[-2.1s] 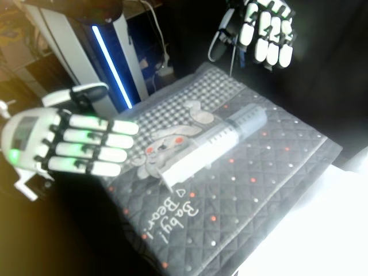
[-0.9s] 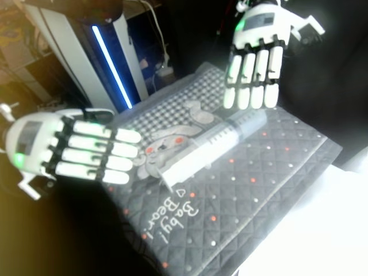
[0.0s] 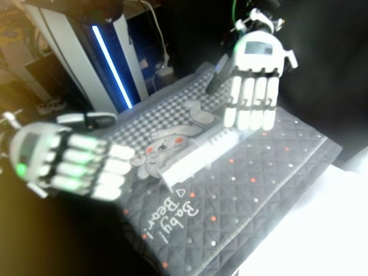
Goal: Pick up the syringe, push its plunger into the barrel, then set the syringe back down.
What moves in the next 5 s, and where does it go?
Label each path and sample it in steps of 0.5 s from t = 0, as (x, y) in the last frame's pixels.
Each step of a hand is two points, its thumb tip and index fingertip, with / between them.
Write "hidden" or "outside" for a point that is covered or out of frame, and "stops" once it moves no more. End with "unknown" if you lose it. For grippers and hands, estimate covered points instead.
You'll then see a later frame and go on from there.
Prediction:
left robot hand: (116, 118)/(134, 154) (112, 124)/(116, 163) (112, 124)/(117, 164) (112, 124)/(118, 163) (111, 123)/(118, 163) (111, 125)/(117, 165) (111, 124)/(118, 164) (112, 123)/(119, 163) stops
right robot hand: (208, 92)/(228, 126) (200, 101)/(210, 141) (203, 110)/(208, 152) (204, 111)/(223, 155) (200, 115)/(223, 161) (210, 124)/(217, 170) (216, 127)/(221, 173) (222, 129)/(222, 174) (223, 130)/(225, 170) (223, 129)/(226, 165) (220, 128)/(230, 159)

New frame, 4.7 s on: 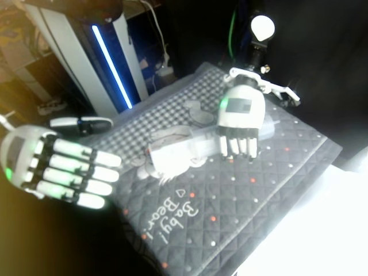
large translucent syringe: (212, 144) (217, 145) (219, 144) (213, 143) (206, 141) (200, 140) (210, 141) (219, 141) (214, 136) (208, 127) (203, 120)
left robot hand: (112, 122)/(121, 162) (112, 122)/(121, 161) (112, 122)/(121, 161) (112, 122)/(121, 160) (112, 122)/(121, 159) (112, 121)/(121, 159) (112, 116)/(123, 152) (111, 110)/(126, 146) stops
right robot hand: (223, 129)/(225, 159) (218, 126)/(233, 158) (216, 125)/(237, 158) (214, 125)/(228, 159) (212, 126)/(219, 160) (210, 126)/(210, 160) (214, 124)/(222, 157) (218, 123)/(234, 154) (209, 114)/(236, 147) (207, 104)/(234, 141) (206, 98)/(227, 136)

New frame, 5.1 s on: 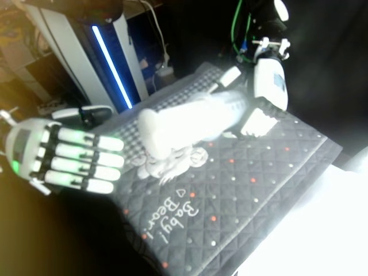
large translucent syringe: (201, 120) (187, 106) (191, 107) (195, 108) (199, 109) (202, 110) (204, 111) (204, 112) (202, 113) (194, 116) (189, 120)
left robot hand: (112, 110)/(123, 145) (113, 110)/(125, 145) (114, 112)/(126, 146) (115, 113)/(128, 147) (118, 114)/(131, 150) (125, 115)/(139, 158) (132, 117)/(148, 166) (134, 117)/(153, 172) (137, 118)/(162, 180) (146, 123)/(181, 188) (155, 123)/(191, 191)
right robot hand: (204, 97)/(224, 135) (198, 82)/(216, 125) (204, 83)/(222, 124) (209, 83)/(227, 123) (213, 84)/(232, 122) (214, 84)/(234, 123) (216, 83)/(236, 124) (215, 83)/(236, 125) (213, 84)/(234, 127) (208, 88)/(223, 132) (203, 92)/(221, 135)

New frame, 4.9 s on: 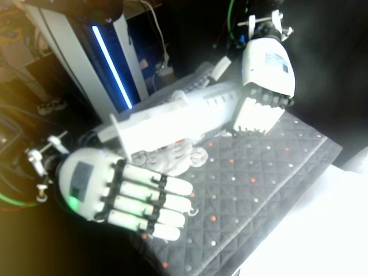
large translucent syringe: (189, 118) (187, 125) (189, 125) (193, 125) (194, 122) (193, 120) (191, 120) (195, 123) (204, 129) (214, 134) (218, 138)
left robot hand: (155, 122)/(191, 189) (155, 125)/(190, 202) (160, 122)/(198, 194) (164, 121)/(201, 194) (168, 120)/(207, 179) (172, 118)/(212, 168) (175, 117)/(214, 166) (171, 114)/(212, 157) (161, 106)/(203, 131) (151, 97)/(194, 105) (146, 95)/(190, 90)
right robot hand: (204, 91)/(221, 134) (202, 97)/(221, 140) (197, 99)/(214, 144) (199, 100)/(218, 144) (195, 100)/(213, 144) (189, 100)/(207, 144) (185, 101)/(202, 145) (186, 104)/(206, 148) (191, 112)/(216, 154) (196, 119)/(226, 159) (198, 124)/(230, 162)

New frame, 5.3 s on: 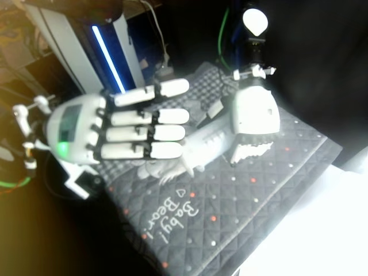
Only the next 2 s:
large translucent syringe: (220, 140) (214, 139) (210, 148) (202, 161) (202, 161)
right robot hand: (198, 126)/(230, 164) (203, 128)/(225, 172) (196, 128)/(227, 185) (190, 125)/(236, 184) (194, 120)/(247, 178)

